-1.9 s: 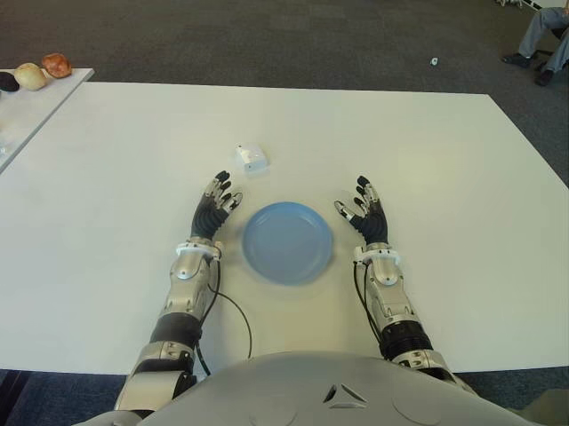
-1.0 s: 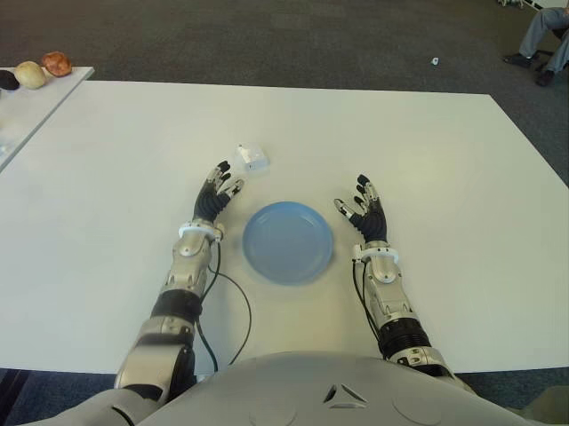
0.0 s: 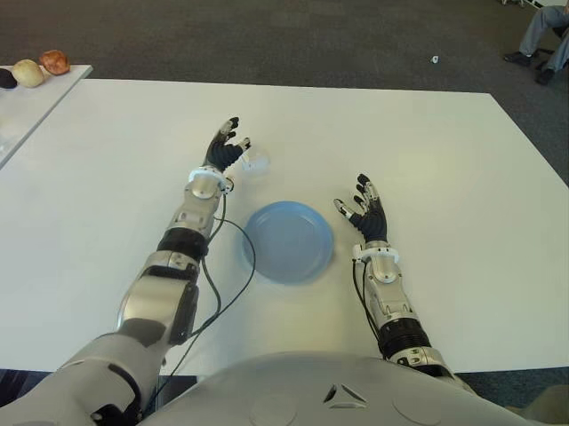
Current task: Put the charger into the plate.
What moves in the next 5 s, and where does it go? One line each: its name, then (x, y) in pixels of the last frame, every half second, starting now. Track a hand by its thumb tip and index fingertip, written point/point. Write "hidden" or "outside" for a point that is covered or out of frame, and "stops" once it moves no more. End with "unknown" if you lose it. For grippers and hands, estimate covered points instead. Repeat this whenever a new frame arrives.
white charger: (254, 159) (254, 159) (255, 159) (255, 161) (255, 164) (254, 166) (254, 164) (253, 162) (251, 162) (247, 162) (238, 167)
left robot hand: (249, 139)/(236, 118) (256, 154)/(249, 125) (260, 168)/(260, 133) (259, 178)/(265, 144) (258, 185)/(266, 150) (262, 187)/(264, 154) (266, 182)/(262, 151) (267, 177)/(260, 149) (267, 175)/(258, 148) (260, 178)/(253, 151) (246, 187)/(245, 159)
right robot hand: (335, 201)/(361, 176) (335, 203)/(361, 177) (335, 205)/(361, 178) (335, 207)/(360, 180) (336, 210)/(362, 182) (337, 212)/(363, 184) (338, 215)/(363, 185) (338, 214)/(363, 185) (338, 213)/(363, 185) (340, 212)/(364, 185) (343, 210)/(366, 185)

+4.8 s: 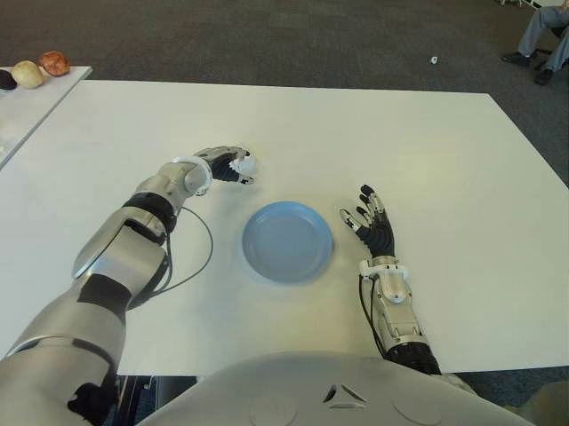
white charger: (243, 163) (233, 170) (229, 177) (231, 185) (234, 190) stops
left robot hand: (253, 181)/(249, 154) (237, 194)/(241, 166) (229, 205)/(237, 175) (227, 214)/(238, 183) (227, 220)/(240, 188) (228, 219)/(242, 187) (229, 217)/(243, 184) (228, 204)/(246, 169) (226, 181)/(249, 148) (225, 185)/(252, 156) (224, 187)/(254, 163)
right robot hand: (341, 210)/(365, 185) (345, 209)/(367, 185) (348, 208)/(369, 185) (350, 207)/(370, 184) (352, 206)/(371, 184) stops

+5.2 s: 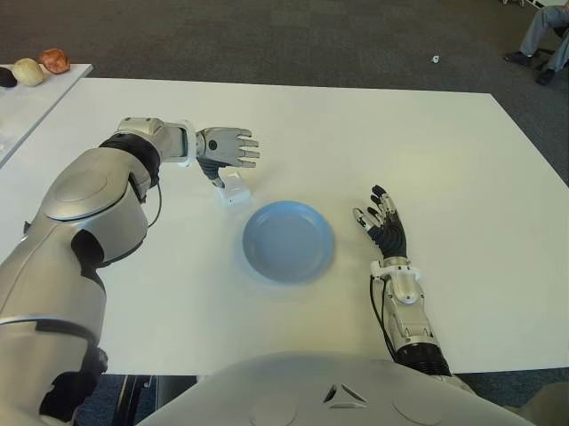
left robot hand: (223, 187)/(255, 165) (223, 188)/(255, 166) (222, 189)/(254, 167) (222, 190)/(253, 168) (219, 189)/(250, 168) (212, 187)/(242, 164) (193, 186)/(222, 161) (200, 196)/(229, 171) (208, 198)/(234, 173) (212, 201)/(238, 177) (214, 201)/(241, 175)

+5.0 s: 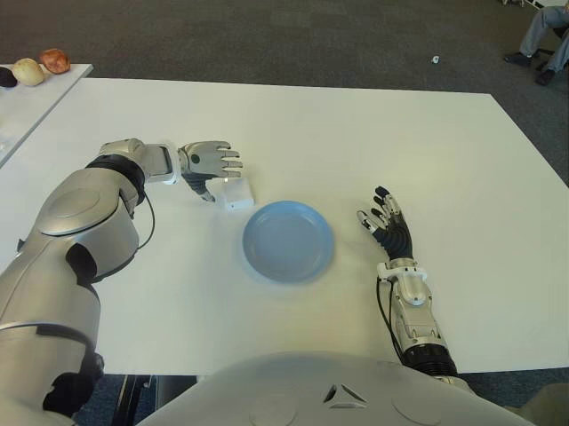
left robot hand: (214, 201)/(241, 175) (215, 199)/(241, 174) (213, 198)/(240, 174) (204, 201)/(233, 177) (205, 199)/(234, 173) (211, 196)/(240, 170) (220, 193)/(246, 164) (234, 171)/(241, 139) (228, 178)/(227, 153) (234, 180)/(233, 154) (230, 190)/(227, 162)

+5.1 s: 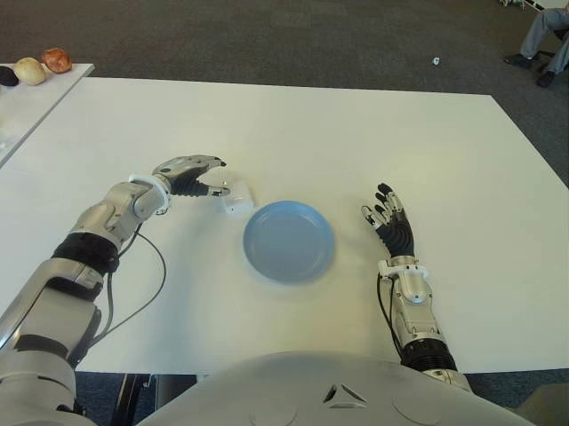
left robot hand: (229, 192)/(226, 164) (231, 189)/(224, 161) (229, 190)/(221, 161) (232, 191)/(222, 161) (233, 191)/(224, 162) (243, 190)/(234, 160) (253, 191)/(244, 162) (258, 192)/(250, 164) (259, 194)/(251, 166) (259, 198)/(250, 170) (257, 202)/(248, 175)

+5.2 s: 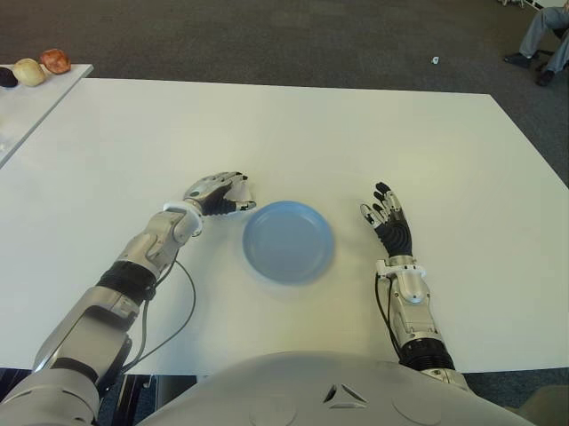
left robot hand: (256, 204)/(247, 178) (254, 205)/(244, 179) (252, 205)/(243, 179) (252, 207)/(244, 178) (251, 208)/(243, 178) (250, 210)/(243, 177) (250, 214)/(244, 176) (250, 215)/(245, 175) (250, 215)/(246, 174) (249, 214)/(244, 175) (245, 209)/(236, 178)

